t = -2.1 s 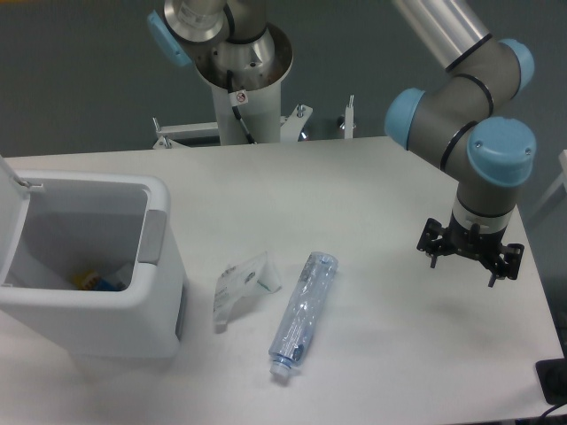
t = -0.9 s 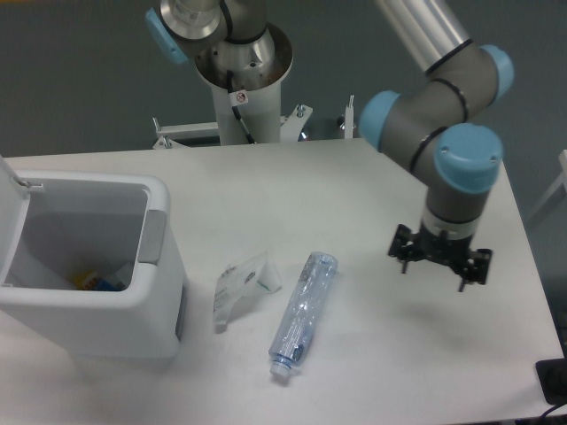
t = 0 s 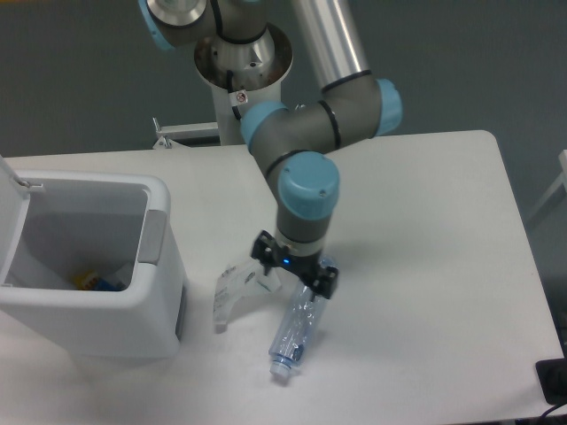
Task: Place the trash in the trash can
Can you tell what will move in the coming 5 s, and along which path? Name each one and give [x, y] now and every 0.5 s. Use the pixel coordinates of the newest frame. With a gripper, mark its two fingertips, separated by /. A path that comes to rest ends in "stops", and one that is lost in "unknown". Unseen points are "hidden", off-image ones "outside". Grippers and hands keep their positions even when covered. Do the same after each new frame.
crumpled white plastic wrapper: [243, 287] [243, 287] [242, 289] [242, 285] [232, 282] [201, 262] [126, 240] [101, 255] [108, 268] stops
gripper: [310, 297]/[267, 273] [274, 287]/[235, 260] [255, 279]/[248, 275] [253, 265]/[253, 265] [245, 261]/[245, 261] [214, 241]/[214, 241] [131, 204]/[131, 204] [115, 239]/[62, 188] [219, 255]/[160, 213] [341, 311]/[288, 292] [349, 344]/[299, 331]

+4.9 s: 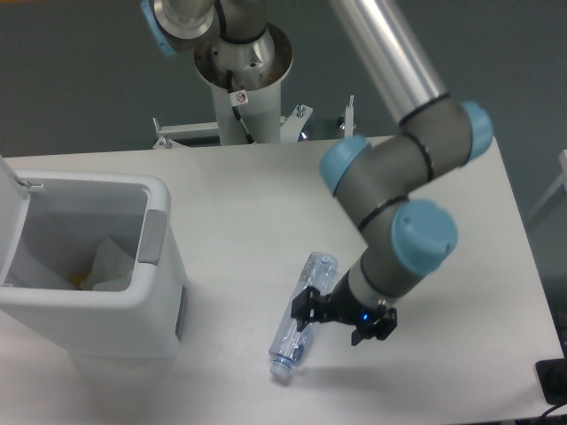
clear plastic bottle: [304, 313] [302, 313] [301, 318] [308, 316] [319, 313] [337, 313] [338, 305] [287, 258] [92, 218] [54, 229] [87, 244]
gripper: [355, 338]/[305, 325] [327, 353]/[279, 341] [314, 351]/[280, 342] [299, 348]/[291, 346] [319, 348]/[312, 346] [337, 350]/[329, 347] [342, 339]/[333, 335] [294, 282]/[283, 273] [71, 237]/[60, 224] [19, 254]/[3, 231] [38, 261]/outside

